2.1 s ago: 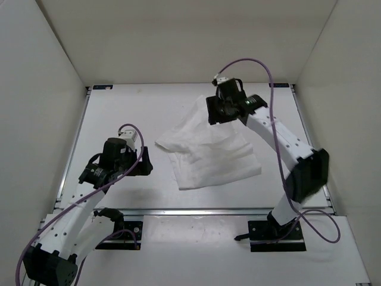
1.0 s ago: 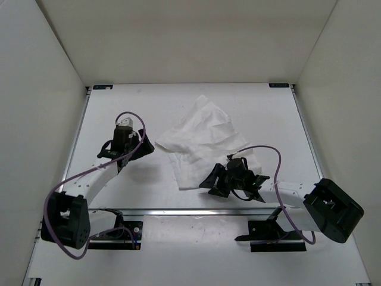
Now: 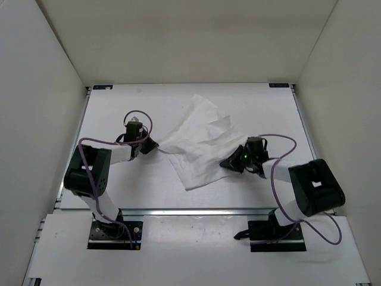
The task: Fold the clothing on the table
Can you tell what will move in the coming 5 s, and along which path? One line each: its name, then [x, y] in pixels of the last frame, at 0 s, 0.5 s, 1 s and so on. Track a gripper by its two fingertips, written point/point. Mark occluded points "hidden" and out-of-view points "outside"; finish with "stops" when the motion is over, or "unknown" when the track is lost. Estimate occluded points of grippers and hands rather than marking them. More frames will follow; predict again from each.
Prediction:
white pleated skirt: [204, 144] [197, 149] [197, 154] [195, 152] [194, 146] [195, 133] [189, 118] [191, 141] [190, 140] [179, 120] [183, 109]
robot's left gripper: [158, 144]/[158, 144] [153, 166]/[153, 166] [156, 179]/[156, 179] [158, 179]/[158, 179] [152, 145]/[152, 145] [147, 106]/[147, 106] [149, 88]/[149, 88] [156, 182]/[156, 182] [147, 136]/[147, 136] [151, 121]/[151, 121] [141, 92]/[141, 92]
robot's right gripper: [221, 163]/[221, 163] [207, 161]/[211, 162] [216, 191]/[221, 191] [216, 199]/[216, 199] [223, 151]/[223, 151] [235, 107]/[235, 107] [232, 85]/[232, 85] [227, 182]/[227, 182] [233, 132]/[233, 132] [224, 104]/[224, 104] [232, 82]/[232, 82]

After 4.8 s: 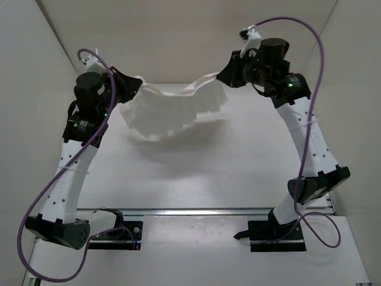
white pleated skirt: [173, 108] [193, 112] [193, 125] [193, 125] [192, 127] [192, 146] [198, 163] [204, 158] [209, 146] [211, 141] [211, 142]
robot's left gripper: [141, 81]/[141, 81] [149, 158]/[159, 153] [146, 173]/[157, 167] [150, 160]/[160, 154] [159, 151]/[159, 151] [154, 165]/[154, 165] [156, 183]/[156, 183] [160, 169]/[160, 169] [165, 122]/[172, 116] [162, 138]/[171, 133] [165, 140]/[166, 140]
robot's right gripper: [218, 77]/[218, 77] [225, 151]/[229, 151] [229, 161]/[236, 164] [220, 153]/[227, 155] [226, 153]/[226, 153] [227, 166]/[227, 166] [240, 190]/[240, 190] [243, 178]/[243, 178] [248, 135]/[251, 137] [248, 152]/[257, 159] [241, 161]/[246, 167]

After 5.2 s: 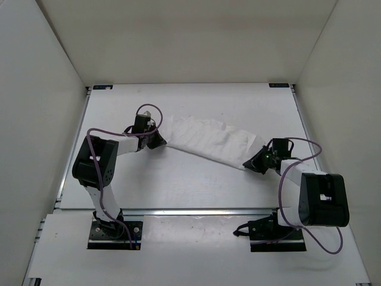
white pleated skirt: [212, 142] [211, 148] [198, 147] [190, 149] [189, 150] [188, 151] [187, 151] [184, 151] [183, 150] stops
robot's left gripper: [166, 143]/[166, 143] [176, 168]/[176, 168] [173, 166]/[173, 166] [169, 167]/[169, 167] [165, 168]/[167, 167] [164, 169]/[166, 168] [164, 170]/[166, 168] [164, 170]/[166, 168] [165, 170]/[167, 168] [157, 166]/[161, 162] [146, 161]/[154, 156]
robot's right gripper: [244, 164]/[244, 164] [250, 135]/[250, 135] [186, 135]/[186, 135] [168, 160]/[168, 160] [174, 158]/[176, 158] [175, 163]/[179, 162] [186, 174]/[195, 167] [184, 170]/[187, 167] [174, 163]/[177, 161] [178, 145]/[178, 145] [174, 167]/[174, 167]

